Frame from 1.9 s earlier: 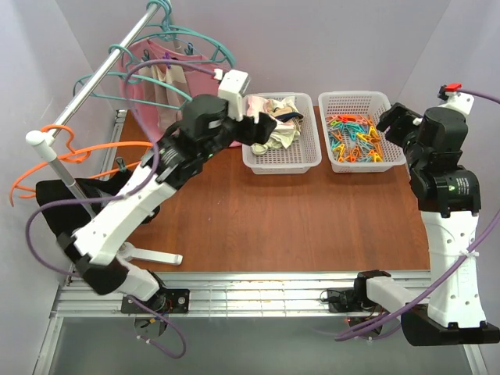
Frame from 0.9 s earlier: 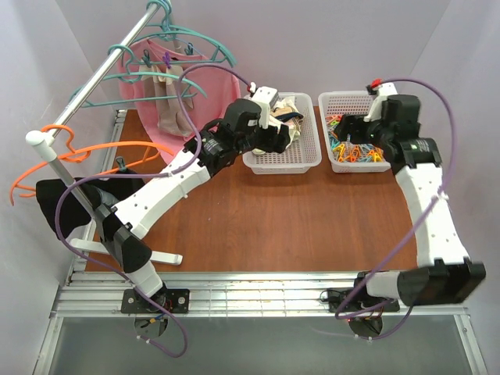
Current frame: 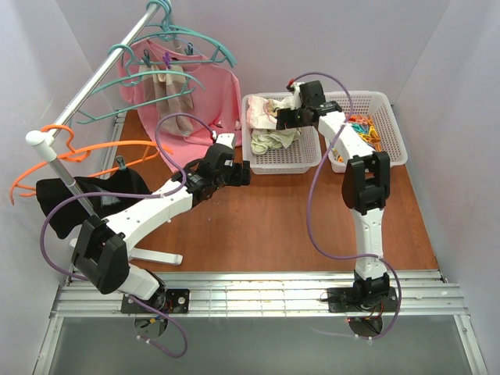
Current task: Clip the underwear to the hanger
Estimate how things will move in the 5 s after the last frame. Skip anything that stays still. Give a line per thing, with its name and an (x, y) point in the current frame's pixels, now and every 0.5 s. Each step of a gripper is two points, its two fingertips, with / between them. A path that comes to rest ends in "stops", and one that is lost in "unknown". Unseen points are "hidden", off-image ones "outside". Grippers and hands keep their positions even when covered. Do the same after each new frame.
pale green underwear: (276, 134) (274, 136) (272, 139) (275, 141) (284, 141) (281, 152) (266, 215) (259, 240) (259, 240) (260, 238) (261, 235)
left gripper: (250, 162)/(249, 184) (249, 161)/(249, 184) (248, 160)/(248, 183) (246, 161)/(246, 184) (241, 162)/(242, 185) (238, 167)/(239, 190) (239, 188)/(238, 211) (239, 215)/(236, 236) (237, 236)/(233, 257) (237, 240)/(233, 259) (238, 237)/(235, 251)
right gripper: (277, 110)/(277, 130) (275, 122)/(276, 139) (274, 132)/(276, 145) (278, 131)/(279, 140) (286, 120)/(289, 129) (287, 131)/(289, 143) (294, 188)/(294, 207) (285, 208)/(285, 230) (279, 205)/(278, 226) (282, 201)/(280, 222) (285, 195)/(283, 215)

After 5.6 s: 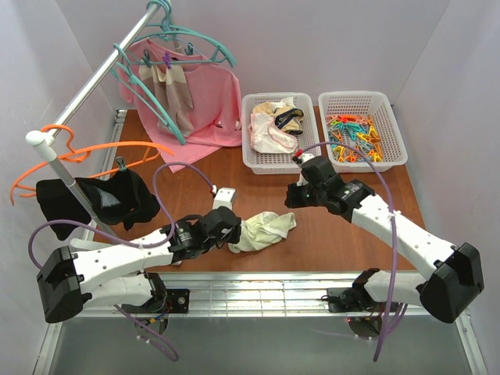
pale green underwear: (262, 231) (261, 229) (260, 228) (259, 226) (263, 218) (268, 211) (271, 205) (275, 201) (286, 197) (271, 235) (268, 242)
left gripper: (240, 233)/(237, 242) (239, 233)/(236, 242) (238, 233)/(235, 241) (237, 233)/(234, 241) (242, 218)/(239, 227) (248, 203)/(245, 213) (252, 192)/(249, 202) (253, 191)/(250, 201) (263, 182)/(259, 191) (245, 208)/(241, 216) (243, 208)/(238, 218)
right gripper: (288, 187)/(287, 206) (285, 194)/(284, 213) (282, 200)/(282, 220) (280, 205)/(280, 226) (276, 200)/(277, 220) (273, 196)/(273, 215) (271, 194)/(271, 210) (278, 197)/(281, 208) (292, 194)/(295, 205) (262, 236)/(268, 249) (264, 227)/(265, 241)

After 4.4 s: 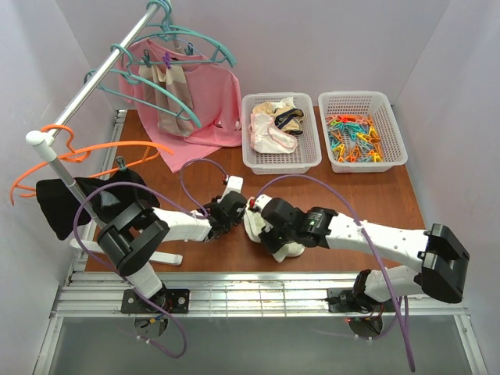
pale green underwear: (272, 234) (268, 241) (270, 242) (273, 241) (285, 235) (298, 229) (298, 227) (298, 227) (298, 227) (297, 225) (295, 223)
left gripper: (246, 208)/(243, 216) (240, 208)/(235, 217) (265, 211)/(261, 222) (278, 212)/(273, 224) (299, 203)/(294, 217) (294, 194)/(290, 208) (290, 183)/(285, 196) (291, 185)/(287, 198) (293, 187)/(288, 199) (287, 185)/(282, 197) (284, 180)/(277, 196)
right gripper: (262, 237)/(270, 250) (262, 228)/(262, 242) (276, 218)/(281, 234) (291, 215)/(293, 229) (305, 216)/(306, 229) (318, 211)/(319, 225) (315, 196)/(316, 215) (310, 197)/(312, 214) (305, 198)/(308, 213) (305, 195)/(308, 210) (298, 172)/(296, 188)

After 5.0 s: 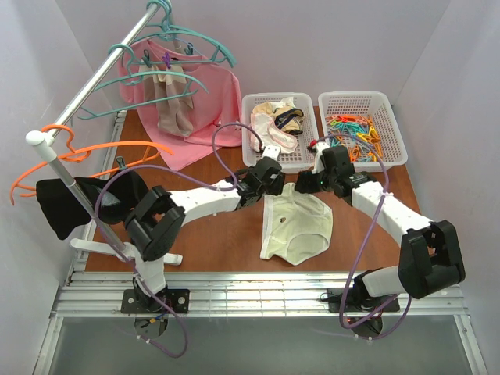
teal plastic hanger: (138, 87) (138, 87) (137, 87) (136, 87) (136, 87) (136, 87) (136, 87) (137, 87) (138, 82) (127, 66) (156, 67)
left gripper: (284, 179)/(278, 195) (273, 198)/(268, 216) (297, 145)/(287, 162) (270, 80)/(231, 95) (225, 57)/(185, 80) (196, 47)/(161, 78) (187, 53)/(157, 86) (172, 54)/(150, 90) (164, 58)/(151, 86) (163, 63)/(155, 79) (193, 74)/(185, 83)
right gripper: (298, 175)/(296, 191) (293, 123)/(296, 140) (292, 125)/(300, 140) (293, 137)/(305, 150) (295, 144)/(309, 156) (295, 147)/(310, 159) (295, 150)/(310, 161) (296, 152)/(312, 163) (297, 153)/(314, 165) stops

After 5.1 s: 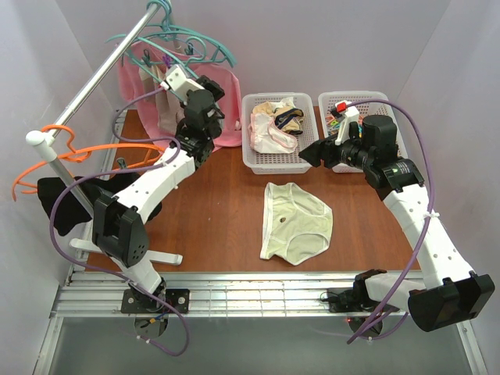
teal plastic hanger: (168, 70) (210, 90) (235, 125) (256, 164) (278, 202) (284, 213) (286, 216) (287, 219) (286, 222) (285, 226) (284, 229)
left gripper: (203, 77)/(195, 86) (240, 105)/(234, 112) (260, 140)/(255, 146) (276, 177)/(272, 182) (291, 214)/(289, 218) (296, 222)/(294, 225) (299, 223)/(296, 226) (301, 223)/(298, 227) (300, 228)/(297, 232) (299, 233)/(296, 236) (298, 237)/(295, 241)
right gripper: (299, 155)/(315, 166) (301, 157)/(316, 169) (309, 162)/(322, 174) (319, 168)/(330, 180) (329, 174)/(337, 186) (328, 175)/(336, 186) (325, 176)/(333, 186) (321, 177)/(330, 186) stops

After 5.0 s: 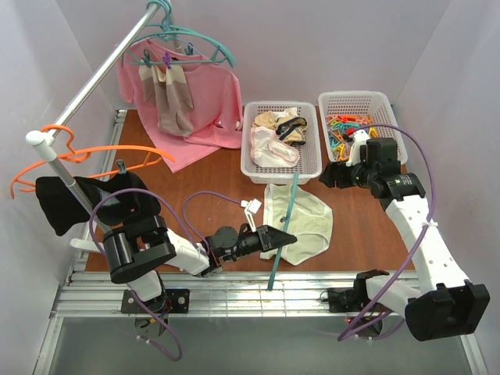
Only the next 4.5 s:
teal plastic hanger: (284, 229) (280, 224) (277, 222) (275, 224) (272, 224) (270, 223) (270, 223) (270, 217) (266, 214) (264, 212)
left gripper: (298, 237)/(295, 241) (293, 229)/(291, 233) (292, 223)/(290, 227) (290, 223)/(288, 227) (288, 223)/(286, 226) (286, 222)/(284, 226) (287, 219)/(284, 223) (287, 210)/(284, 214) (283, 208)/(281, 212) (282, 207)/(280, 211)

